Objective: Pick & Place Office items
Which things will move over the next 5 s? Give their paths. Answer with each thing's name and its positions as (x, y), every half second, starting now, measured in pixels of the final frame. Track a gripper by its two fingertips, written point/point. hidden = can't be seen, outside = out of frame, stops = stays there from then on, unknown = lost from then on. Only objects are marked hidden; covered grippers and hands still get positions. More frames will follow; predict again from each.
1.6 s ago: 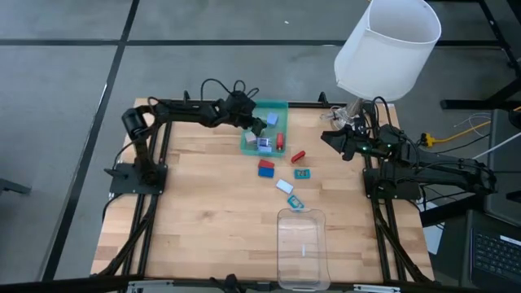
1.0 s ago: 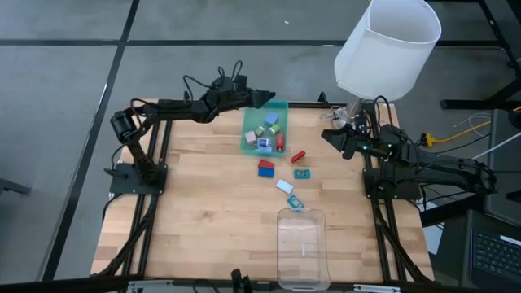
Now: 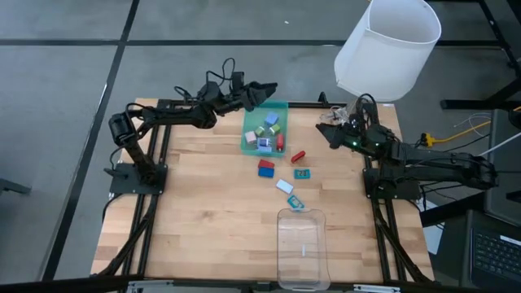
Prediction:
teal staple box: (302, 173) (302, 173) (302, 173) (302, 173) (302, 173) (302, 173) (302, 173) (301, 172) (296, 168) (280, 168) (263, 179)
robot's left gripper: (277, 84)/(276, 88) (273, 88)/(268, 92) (270, 92)/(264, 95) (269, 92)/(264, 94) (269, 90)/(265, 92) (269, 89)/(265, 93) (269, 88)/(266, 93) (270, 89)/(266, 94) (270, 89)/(266, 94) (270, 90)/(267, 94) (266, 88)/(262, 92)
robot's right gripper: (316, 125)/(319, 124) (298, 151)/(303, 149) (302, 173)/(306, 166) (310, 173)/(313, 165) (297, 167)/(301, 159) (302, 177)/(307, 169) (306, 178)/(310, 164) (303, 177)/(306, 163) (302, 172)/(305, 165) (275, 173)/(278, 168) (269, 188)/(267, 185)

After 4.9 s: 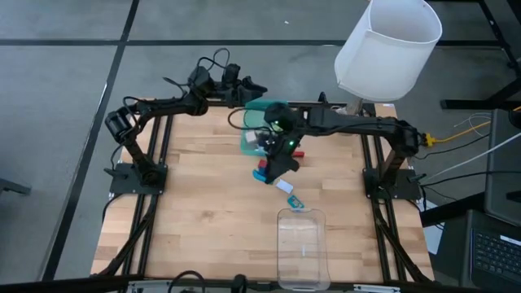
teal staple box: (261, 176) (267, 190) (274, 204) (277, 212) (295, 222) (300, 210) stops
clear plastic container: (303, 249) (301, 248) (299, 247) (296, 243) (297, 243) (291, 232) stops
robot's left gripper: (267, 90)/(263, 94) (261, 82)/(257, 86) (243, 71)/(241, 77) (192, 75)/(197, 84) (180, 102)/(186, 107) (181, 96)/(186, 100) (183, 94)/(188, 98) stops
robot's right gripper: (267, 183)/(265, 180) (287, 231)/(287, 224) (291, 240)/(295, 234) (281, 221)/(284, 215) (299, 230)/(301, 223) (298, 230)/(303, 219) (292, 165)/(297, 159) (292, 150)/(295, 142) (293, 154)/(295, 146) (294, 156)/(295, 149) (292, 159)/(294, 152)

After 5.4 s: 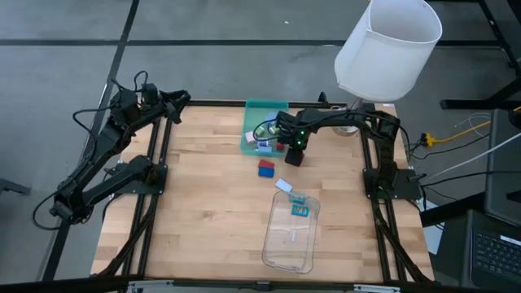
red staple box: hidden hidden (296, 198) (288, 211) (285, 221) stops
robot's right gripper: (293, 158)/(293, 156) (290, 154)/(291, 153) (297, 193)/(297, 191) (287, 204)/(290, 196) (291, 202)/(295, 193) (279, 178)/(285, 172) (283, 192)/(287, 184) (280, 190)/(285, 182) (278, 182)/(283, 176) (278, 188)/(283, 181) (286, 186)/(292, 180)

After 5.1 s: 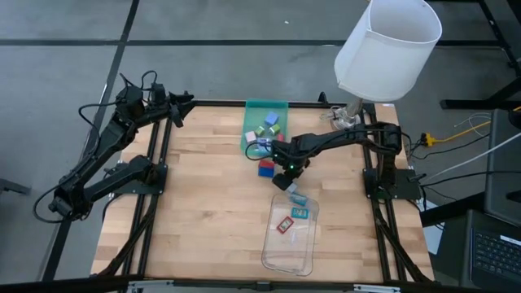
pale blue small box: (289, 186) (291, 173) (298, 164) (291, 181) (290, 216) (286, 235) stops
robot's right gripper: (286, 184)/(292, 178) (290, 170)/(295, 166) (293, 162)/(298, 158) (288, 178)/(292, 174) (293, 222)/(296, 216) (287, 219)/(291, 210) (276, 172)/(279, 165) (266, 167)/(266, 158) (266, 179)/(266, 171) (268, 184)/(269, 176) (259, 185)/(261, 178)

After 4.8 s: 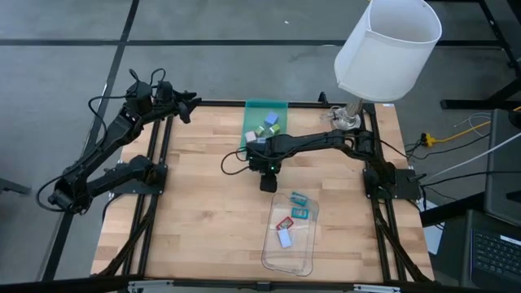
dark blue staple box: hidden (267, 169) hidden hidden (268, 173) hidden (248, 155) (269, 174) (289, 205) (295, 227) (296, 234)
robot's right gripper: (267, 184)/(269, 176) (254, 180)/(255, 172) (264, 176)/(266, 168) (263, 174)/(265, 167) (269, 181)/(272, 174) (269, 178)/(269, 176) (245, 166)/(245, 165) (272, 167)/(273, 165) (293, 217)/(294, 215) (300, 226)/(301, 220) (293, 217)/(295, 206)

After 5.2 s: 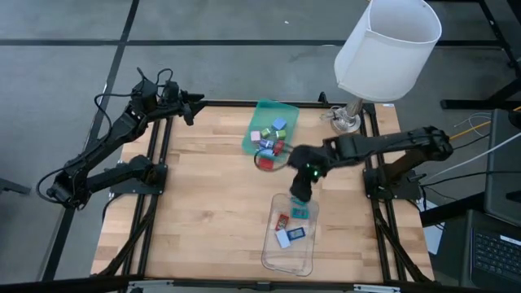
teal staple box: (300, 213) (300, 213) (299, 216) (298, 218) (294, 219) (276, 213) (272, 212) stops
red staple box: (282, 222) (282, 222) (281, 224) (281, 226) (277, 227) (263, 228) stops
pale blue small box: (282, 238) (282, 238) (282, 240) (281, 242) (279, 243) (269, 242) stops
dark blue staple box: (296, 234) (296, 234) (295, 235) (294, 237) (291, 237) (279, 232) stops
clear plastic container: (291, 234) (291, 234) (290, 236) (289, 238) (286, 240) (274, 238) stops
robot's left gripper: (204, 96)/(208, 101) (206, 98)/(210, 103) (207, 99)/(210, 104) (207, 99)/(210, 105) (207, 100)/(210, 105) (207, 101)/(210, 106) (207, 101)/(210, 106) (207, 101)/(210, 106) (207, 101)/(210, 106) (207, 101)/(210, 105) (211, 104)/(215, 109)
robot's right gripper: (290, 192)/(294, 183) (314, 182)/(317, 178) (322, 210)/(322, 210) (319, 222)/(319, 222) (314, 231)/(314, 231) (290, 207)/(290, 207) (289, 187)/(289, 187) (293, 192)/(298, 187) (296, 197)/(301, 190) (292, 206)/(297, 198) (293, 200)/(298, 193)

